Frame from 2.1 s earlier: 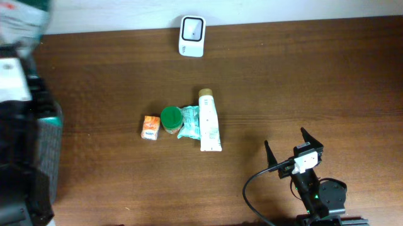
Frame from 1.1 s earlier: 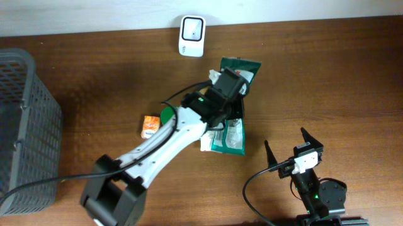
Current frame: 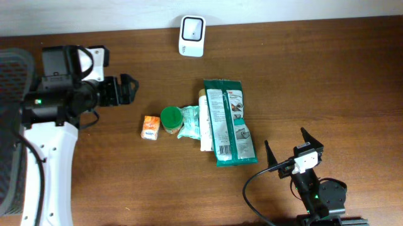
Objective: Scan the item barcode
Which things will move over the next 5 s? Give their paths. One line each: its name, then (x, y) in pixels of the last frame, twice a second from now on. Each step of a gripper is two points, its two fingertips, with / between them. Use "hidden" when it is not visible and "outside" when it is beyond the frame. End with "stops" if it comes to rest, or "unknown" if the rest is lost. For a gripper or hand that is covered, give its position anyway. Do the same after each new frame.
large green pouch: (230, 123) (230, 123) (230, 123) (230, 123) (230, 123) (230, 123) (230, 123) (232, 124) (240, 126) (244, 116) (242, 101)
robot's left gripper: (102, 87)/(135, 84) (85, 87)/(121, 88) (82, 88)/(118, 89) stops
robot's right gripper: (267, 142)/(298, 130) (267, 142)/(298, 130) (267, 142)/(298, 130) (268, 142)/(299, 130) (267, 143)/(298, 129) (260, 129)/(288, 112) (243, 114)/(262, 111) (231, 120)/(245, 122) (256, 118)/(256, 118) (250, 116)/(250, 116) (252, 94)/(252, 94)

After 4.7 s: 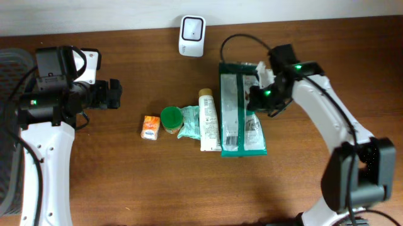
large green pouch: (242, 110) (243, 97) (225, 120) (216, 134) (216, 134) (216, 134) (216, 130) (237, 81) (223, 49) (200, 23) (237, 31)
robot's right gripper: (249, 109)/(249, 109) (252, 93)/(252, 93) (220, 116)/(220, 116) (236, 115)/(254, 116) (239, 129)/(248, 130) (223, 136)/(228, 136) (223, 135)/(223, 135) (246, 92)/(246, 92) (215, 10)/(215, 10) (190, 10)/(190, 10) (188, 8)/(188, 8)

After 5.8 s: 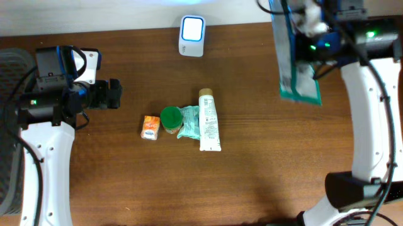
large green pouch: (295, 44) (315, 93) (310, 111) (303, 114) stops
white tube with gold cap: (209, 121) (209, 121) (209, 121) (209, 121) (209, 121) (217, 123) (225, 118) (223, 122) (219, 121) (221, 106) (220, 76)
robot's right gripper: (299, 54)/(299, 54) (324, 99)/(325, 99) (317, 96)/(333, 101) (236, 109)/(249, 110) (209, 124)/(221, 124) (211, 132)/(212, 132) (228, 124)/(229, 124) (221, 138)/(229, 135) (218, 132)/(218, 132) (221, 125)/(221, 125) (223, 101)/(224, 101)

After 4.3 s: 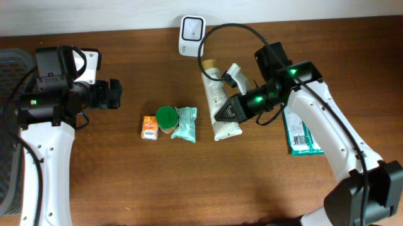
white tube with gold cap: (219, 102) (224, 112) (215, 22) (207, 26) (214, 29) (229, 42) (279, 98) (287, 108) (293, 117) stops
robot's right gripper: (218, 117)/(218, 117) (224, 128)/(225, 128) (222, 39)/(222, 39) (218, 33)/(218, 32) (215, 34)/(215, 34) (240, 65)/(240, 65) (283, 114)/(283, 114) (285, 120)/(303, 121) (231, 101)/(240, 102) (187, 116)/(187, 116) (199, 129)/(199, 129)

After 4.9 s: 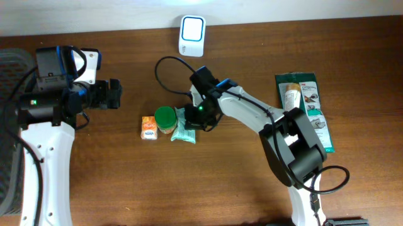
small teal packet: (184, 125) (184, 125) (184, 125) (186, 125) (186, 125) (205, 138) (211, 144) (212, 144) (212, 140) (212, 136) (212, 136)
robot's right gripper: (187, 128)/(188, 128) (190, 113)/(190, 113) (178, 124)/(178, 124) (210, 118)/(211, 118) (178, 118)/(178, 118) (192, 135)/(192, 135) (223, 124)/(224, 124) (198, 158)/(199, 157) (205, 133)/(206, 133) (229, 117)/(240, 117) (211, 133)/(224, 133)

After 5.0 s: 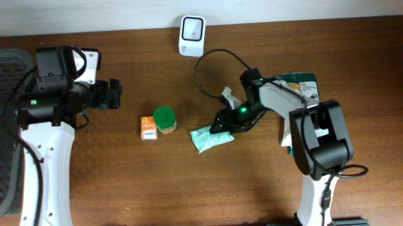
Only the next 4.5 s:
small teal packet: (212, 136) (211, 128) (214, 119) (213, 67) (208, 13) (204, 14) (199, 19) (199, 19) (238, 30) (293, 99)
robot's right gripper: (211, 133)/(224, 133) (212, 138)/(213, 138) (224, 111)/(225, 111) (233, 83)/(233, 83) (215, 2)/(216, 2) (205, 12)/(205, 12) (198, 21)/(198, 20) (203, 19)/(203, 19) (254, 37)/(255, 37) (299, 97)/(299, 97)

